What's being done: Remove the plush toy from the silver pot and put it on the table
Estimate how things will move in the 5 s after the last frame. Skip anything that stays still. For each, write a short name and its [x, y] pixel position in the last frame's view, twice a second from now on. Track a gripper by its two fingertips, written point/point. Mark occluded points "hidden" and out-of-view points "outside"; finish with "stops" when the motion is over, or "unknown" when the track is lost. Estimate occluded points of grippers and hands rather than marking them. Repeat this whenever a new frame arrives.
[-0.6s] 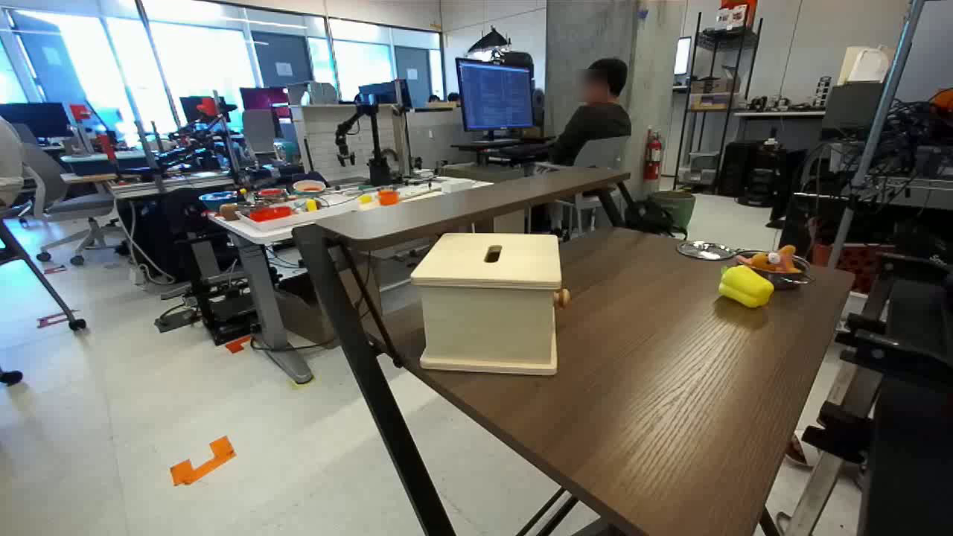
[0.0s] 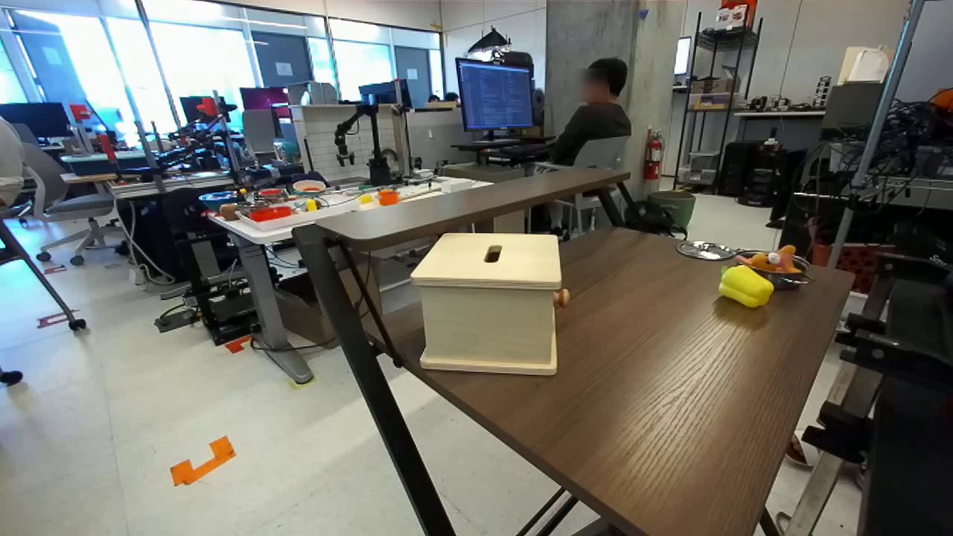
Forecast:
gripper: outside outside outside outside [910, 99]/[911, 87] [881, 159]/[861, 160] [821, 206]/[793, 214] [811, 226]/[782, 235] [804, 241]/[773, 251] [792, 252]/[766, 261] [781, 260]/[774, 262]

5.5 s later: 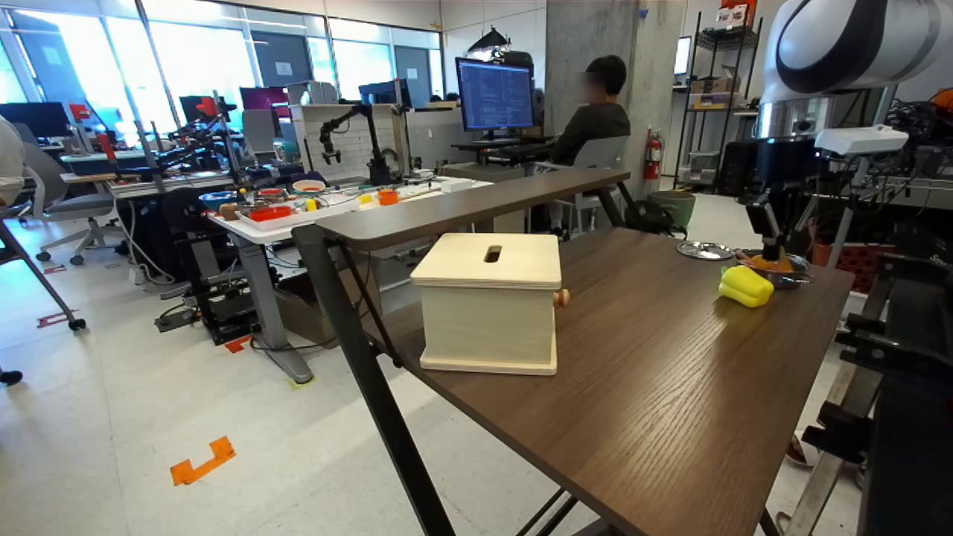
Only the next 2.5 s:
orange plush toy: [770, 264] [745, 240] [714, 247] [682, 256] [654, 264] [648, 265]
gripper: [776, 258]/[772, 259] [753, 234]/[750, 235] [721, 202]/[717, 202] [688, 219]/[684, 220] [666, 258]/[657, 259] [661, 239]/[632, 241]

